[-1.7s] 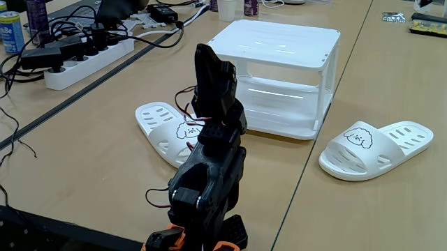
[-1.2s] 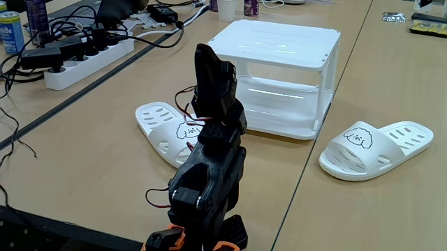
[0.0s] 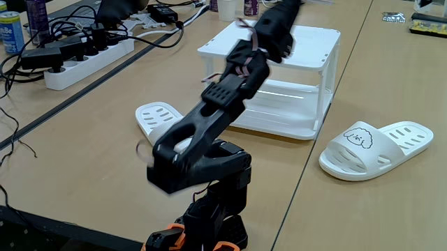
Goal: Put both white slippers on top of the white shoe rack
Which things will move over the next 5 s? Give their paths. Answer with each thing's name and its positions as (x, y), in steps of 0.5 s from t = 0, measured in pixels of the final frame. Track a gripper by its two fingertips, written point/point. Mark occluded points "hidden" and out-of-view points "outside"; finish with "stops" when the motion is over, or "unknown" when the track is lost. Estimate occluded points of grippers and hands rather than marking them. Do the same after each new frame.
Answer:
white slipper with dog drawing: (176, 137) (176, 137) (176, 137) (176, 137) (171, 135) (161, 133) stops
gripper: outside (330, 75)/(329, 76) (293, 103)/(293, 104) (237, 133)/(237, 133) (232, 148)/(232, 149) (194, 144)/(194, 145) (202, 127)/(201, 130) (176, 129)/(176, 141) (166, 117)/(166, 137) (161, 115)/(161, 135) (160, 122)/(159, 142)

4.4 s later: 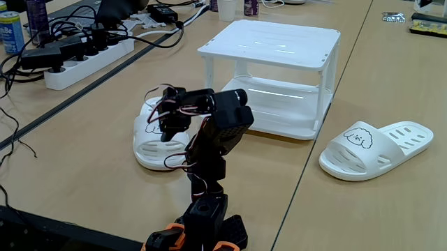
white slipper with dog drawing: (161, 133) (161, 133) (161, 132) (163, 126) (147, 113) (120, 82) (146, 27) (182, 15) (218, 15) (239, 20) (242, 27)
gripper: (163, 112)/(162, 132) (161, 122)/(160, 142) (159, 121)/(157, 141) (157, 116)/(156, 125) (147, 101)/(147, 103) (119, 73)/(119, 75) (142, 11)/(142, 13) outside outside (233, 7)/(233, 9) (234, 12)/(231, 21)

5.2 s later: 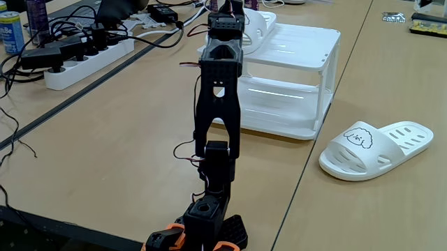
white slipper with dog drawing: (375, 150) (375, 150) (375, 150) (375, 150) (375, 150) (375, 150) (375, 150) (375, 150) (376, 148) (375, 140) (374, 143)
gripper: (234, 12)/(230, 27) (227, 19)/(223, 35) outside/(245, 16) (348, 71)/(340, 87) (342, 113)/(335, 128) (341, 132)/(333, 147) (354, 129)/(343, 148) (362, 133)/(351, 151) (369, 126)/(362, 140) (358, 133)/(357, 135) (360, 126)/(354, 137)

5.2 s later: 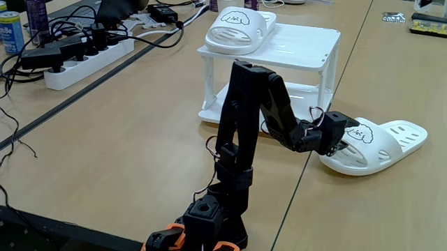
white slipper with dog drawing: (373, 146) (373, 147) (378, 139) (396, 106) (382, 59) (341, 25) (313, 18) (293, 16) (292, 20) (288, 22) (288, 24)
gripper: (360, 127)/(353, 139) (362, 132)/(355, 144) (365, 126)/(364, 128) (382, 91)/(381, 93) (378, 44)/(377, 46) (333, 8)/(332, 10) outside (289, 7)/(289, 9) (289, 9)/(289, 10) (285, 9)/(285, 10) (286, 12)/(285, 13)

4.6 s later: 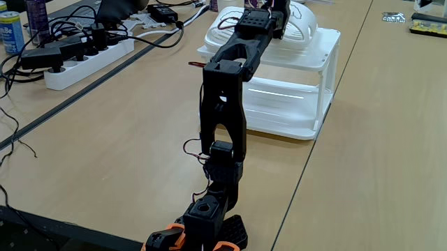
white slipper with dog drawing: (288, 24) (288, 24) (288, 20) (289, 26) (288, 34) (287, 38) stops
gripper: (286, 12)/(285, 14) (286, 12)/(285, 13) (286, 7)/(285, 8) (286, 16)/(286, 17) (286, 15)/(283, 26) (283, 25)/(278, 38) (280, 20)/(275, 34) (275, 32)/(274, 33) (272, 50)/(272, 51) (273, 57)/(273, 58) (273, 59)/(273, 60)

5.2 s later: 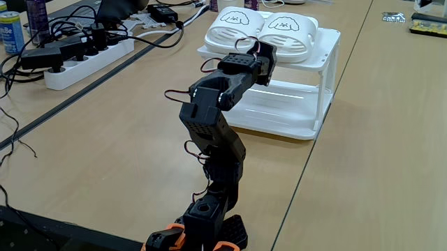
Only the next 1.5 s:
gripper: (273, 59)/(273, 60) (269, 54)/(269, 55) (264, 52)/(264, 53) (243, 4)/(243, 4)

